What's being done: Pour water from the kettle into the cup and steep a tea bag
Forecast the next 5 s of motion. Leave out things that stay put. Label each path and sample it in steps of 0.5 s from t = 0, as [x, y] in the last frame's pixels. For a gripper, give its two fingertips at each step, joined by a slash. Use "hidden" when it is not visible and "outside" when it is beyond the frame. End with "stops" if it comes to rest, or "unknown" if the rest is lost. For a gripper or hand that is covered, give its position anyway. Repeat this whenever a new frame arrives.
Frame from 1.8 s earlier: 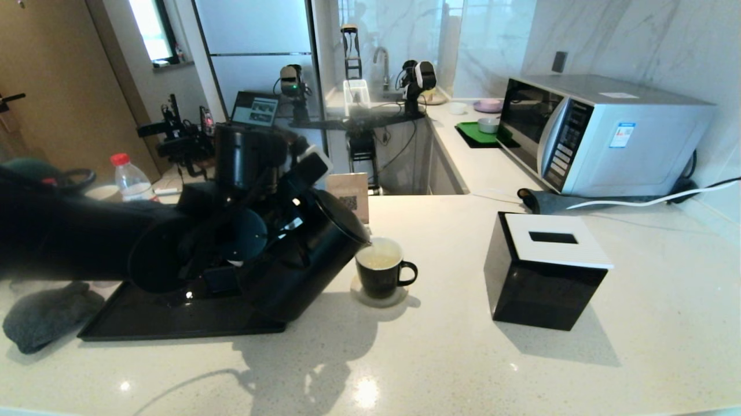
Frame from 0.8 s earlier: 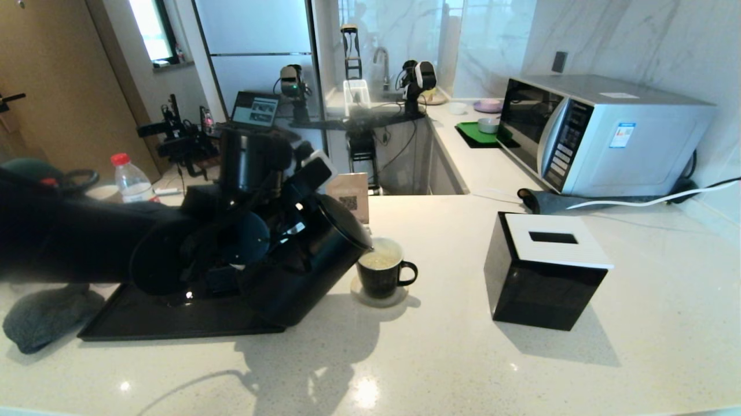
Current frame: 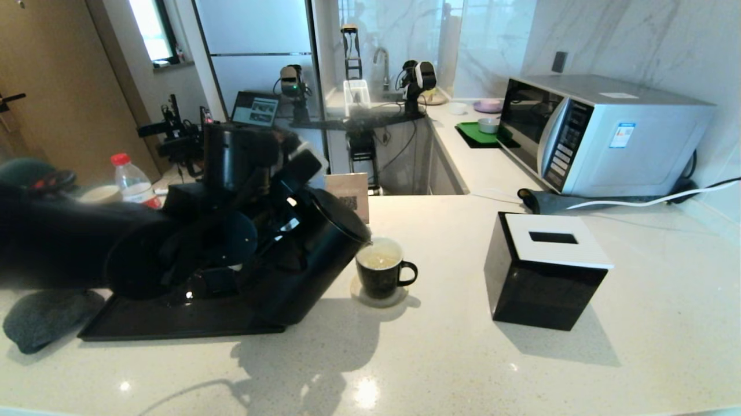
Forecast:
black electric kettle: [303, 255] [306, 244] [285, 233] [253, 221] [192, 210] [108, 200] [80, 197] [101, 218] [125, 241] [132, 253] [137, 252]
robot's left gripper: [266, 176]/[278, 187] [258, 171]/[271, 180] [242, 156]/[257, 164] [194, 154]/[212, 160] [93, 145]/[117, 148] outside/[6, 147] outside outside [23, 210]/[44, 208] [42, 227]/[61, 224] [48, 232]/[67, 229]

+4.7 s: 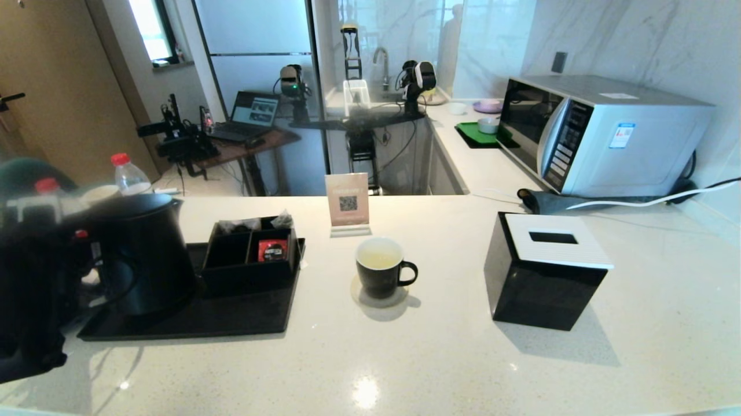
robot's left gripper: [45, 228]/[64, 225] [54, 238]/[71, 234] [61, 251]/[77, 247] [50, 262]/[97, 252] [43, 267]/[106, 253] [33, 274]/[106, 258] [21, 284]/[86, 269] [53, 267]/[55, 266] [127, 244]/[129, 244] [196, 236]/[198, 236] [205, 215]/[207, 215]

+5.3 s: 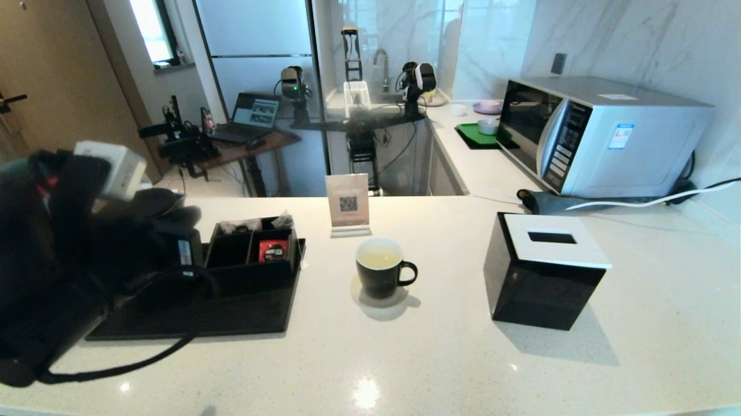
robot's left gripper: [194, 205]/[196, 205] [170, 202]/[172, 202] [198, 194]/[200, 194] [220, 188]/[230, 190] [219, 194]/[256, 198] [232, 188]/[276, 193] [253, 194]/[297, 198] [260, 196]/[304, 200] [264, 195]/[307, 198] [265, 199]/[308, 202] [265, 202]/[306, 205]

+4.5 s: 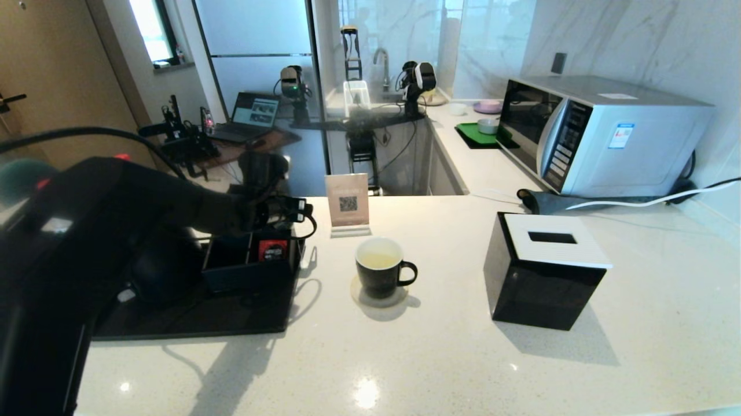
robot's left gripper: [265, 199]/[308, 202] [264, 202]/[306, 205] [275, 202]/[293, 203] [282, 199]/[283, 199] [278, 192]/[279, 192] [268, 183]/[270, 183] [263, 168]/[264, 168] [252, 148]/[254, 148] [262, 136]/[264, 136] [290, 134]/[291, 134] [328, 136]/[330, 136]

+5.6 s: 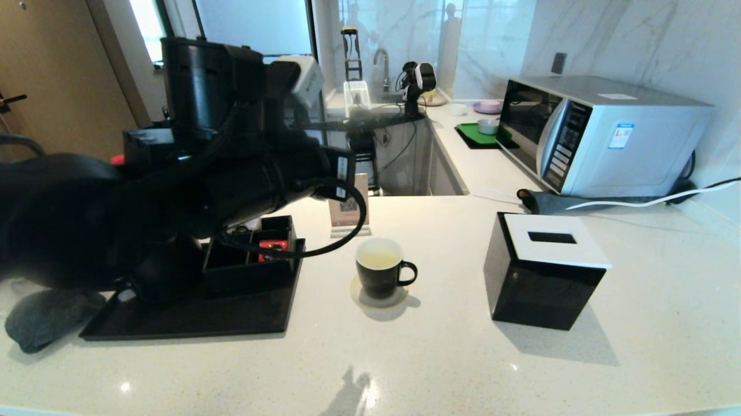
robot's left gripper: [345, 149]/[346, 149] [340, 152]/[341, 152] [338, 151]/[340, 152] [337, 151]/[338, 151] [336, 157]/[337, 157] [332, 152]/[334, 152] [328, 146]/[329, 146] [329, 146]/[331, 146] [335, 147]/[337, 147] stops
robot's right gripper: outside outside [617, 264]/[617, 263] [464, 216]/[464, 215] [395, 239]/[406, 219] [351, 254]/[371, 218] [312, 255]/[338, 217] [291, 258]/[320, 217] [287, 263]/[317, 220] [295, 256]/[308, 233] [302, 246]/[303, 245]

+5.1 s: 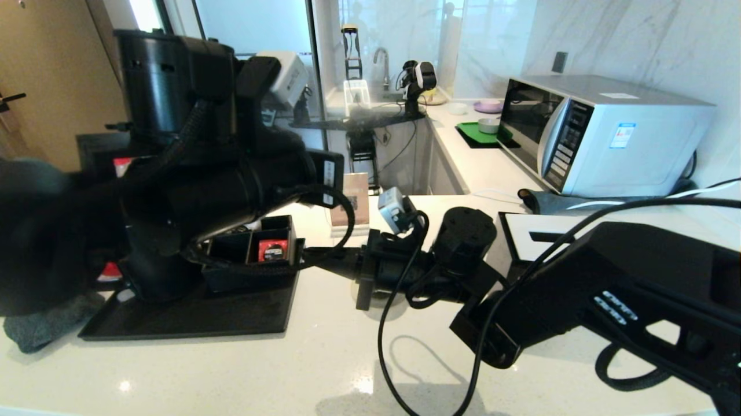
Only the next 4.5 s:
tea bag: hidden hidden hidden hidden hidden hidden [364, 310] [367, 290] [362, 271] [385, 265]
robot's left gripper: [337, 151]/[338, 152] [337, 168]/[338, 169] [344, 189]/[345, 189] [343, 205]/[345, 206] [337, 212]/[339, 213] [334, 210]/[336, 210] [307, 213]/[346, 223] [275, 220]/[329, 232] [273, 230]/[276, 230] [227, 232]/[229, 232]
robot's right gripper: [302, 246]/[303, 244] [307, 236]/[308, 235] [323, 207]/[324, 206] [328, 203]/[328, 202] [329, 200]/[329, 199] [329, 200]/[330, 199] [328, 200]/[329, 200] [339, 196]/[340, 195] [348, 187]/[349, 186] [364, 169]/[365, 168]

